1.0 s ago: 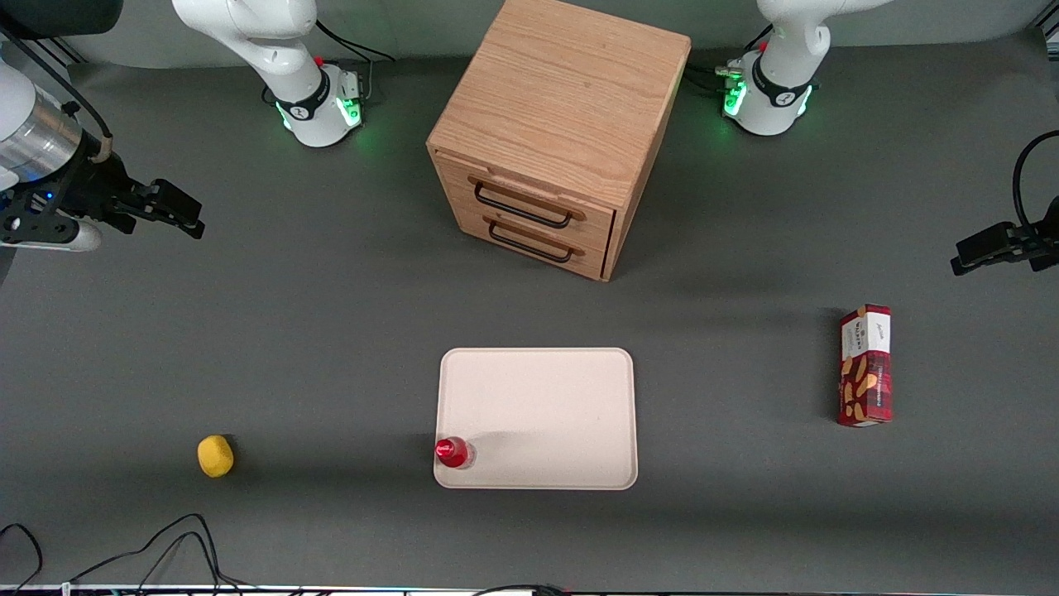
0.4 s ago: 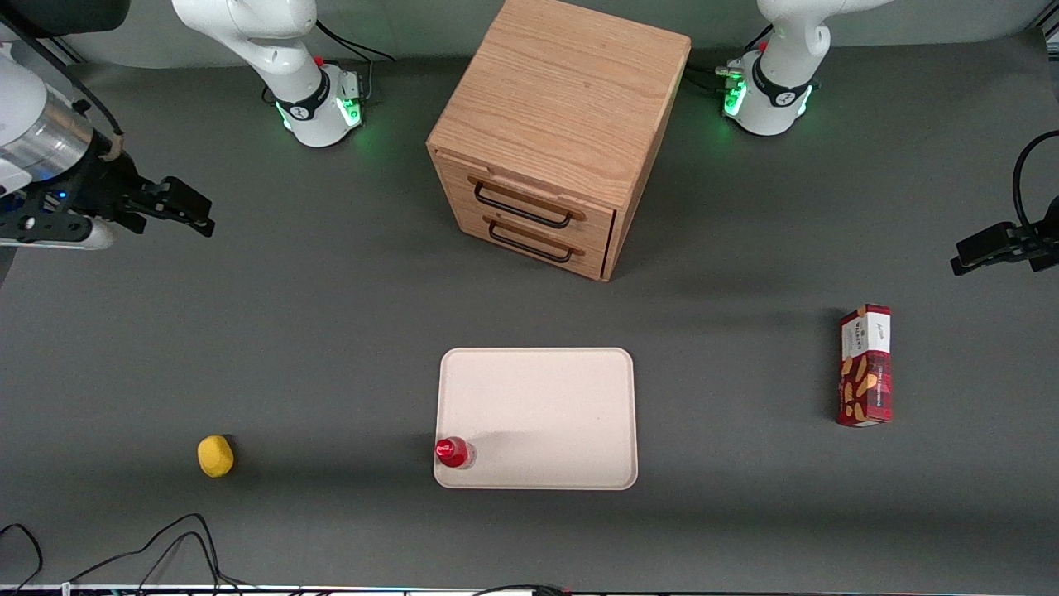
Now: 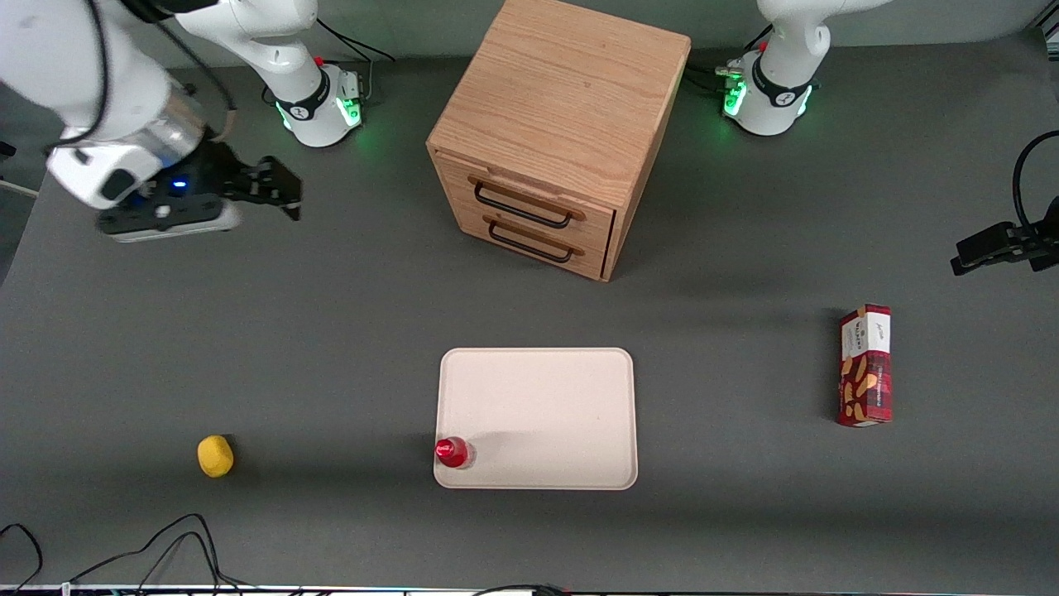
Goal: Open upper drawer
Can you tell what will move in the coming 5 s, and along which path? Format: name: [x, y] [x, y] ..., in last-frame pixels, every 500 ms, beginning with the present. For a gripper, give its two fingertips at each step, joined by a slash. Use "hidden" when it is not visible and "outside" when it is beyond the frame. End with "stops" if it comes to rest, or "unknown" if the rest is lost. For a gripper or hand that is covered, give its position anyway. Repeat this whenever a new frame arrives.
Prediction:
wooden upper drawer with black handle: [548, 141] [548, 141] [548, 141] [548, 141] [548, 141] [548, 141] [548, 141] [545, 146] [541, 156] [535, 173] [527, 191]
gripper: [232, 225]/[297, 215] [370, 218]/[427, 191] [436, 219]/[478, 173] [478, 221]/[506, 169] [490, 248]/[512, 197] [494, 254]/[514, 206] [503, 255]/[522, 207] [503, 261]/[520, 213] [494, 278]/[512, 230] [485, 298]/[504, 250] [473, 316]/[493, 268]

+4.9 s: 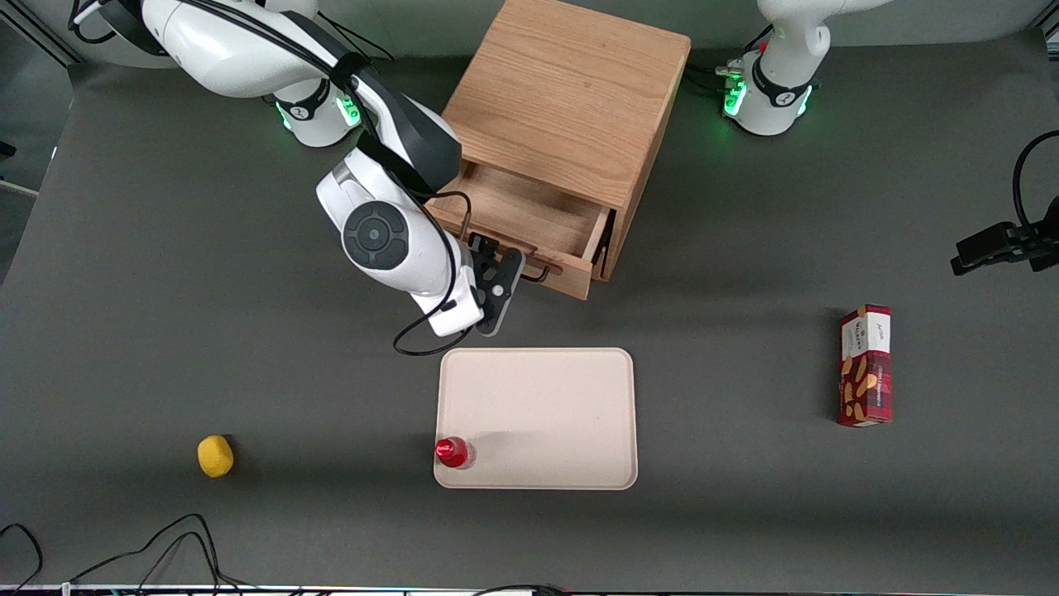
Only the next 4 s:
wooden upper drawer with black handle: [528, 189] [521, 204] [515, 218] [510, 232] [502, 251] stops
gripper: [474, 314]/[494, 266] [463, 330]/[485, 282] [448, 345]/[472, 297] [440, 358]/[466, 311] [423, 376]/[451, 329] [418, 381]/[447, 334] [408, 391]/[441, 341] [286, 387]/[341, 336] [153, 274]/[217, 259]

